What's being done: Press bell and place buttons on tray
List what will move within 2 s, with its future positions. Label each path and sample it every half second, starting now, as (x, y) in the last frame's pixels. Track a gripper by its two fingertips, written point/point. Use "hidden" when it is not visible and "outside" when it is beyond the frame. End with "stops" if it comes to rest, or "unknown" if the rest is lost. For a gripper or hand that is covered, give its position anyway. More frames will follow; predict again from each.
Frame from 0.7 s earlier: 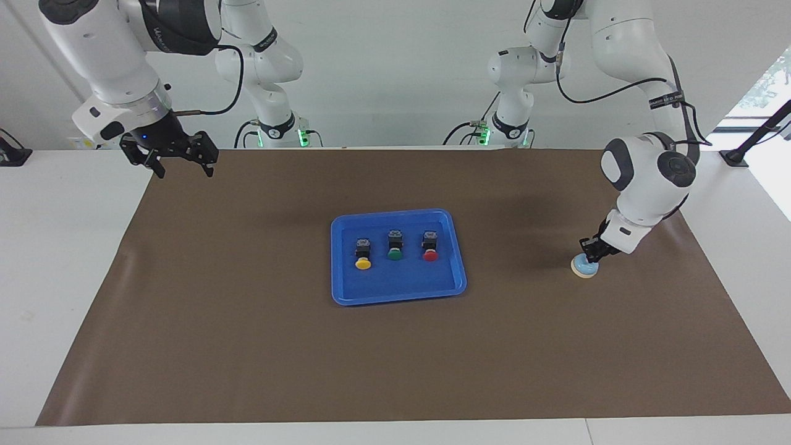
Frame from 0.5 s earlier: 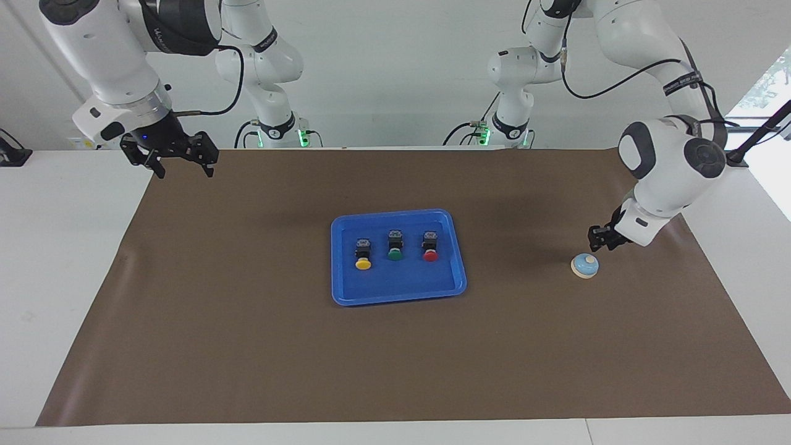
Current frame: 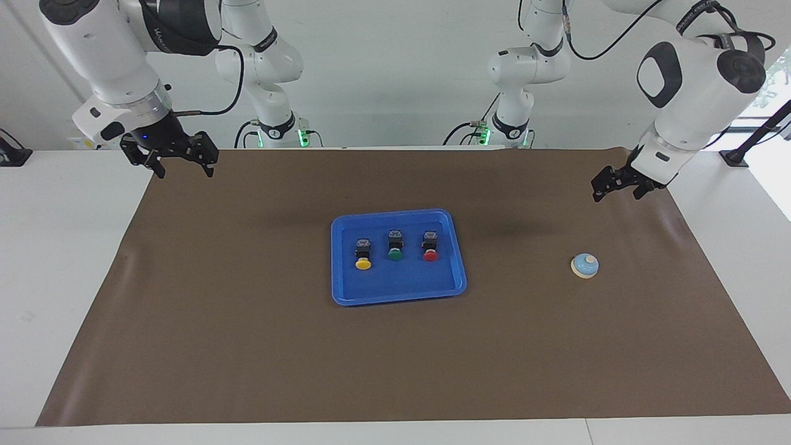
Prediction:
robot's left gripper: (600, 195)/(637, 192) (601, 181)/(640, 179) (598, 175)/(637, 173) (602, 165)/(642, 163) (601, 165)/(642, 164)

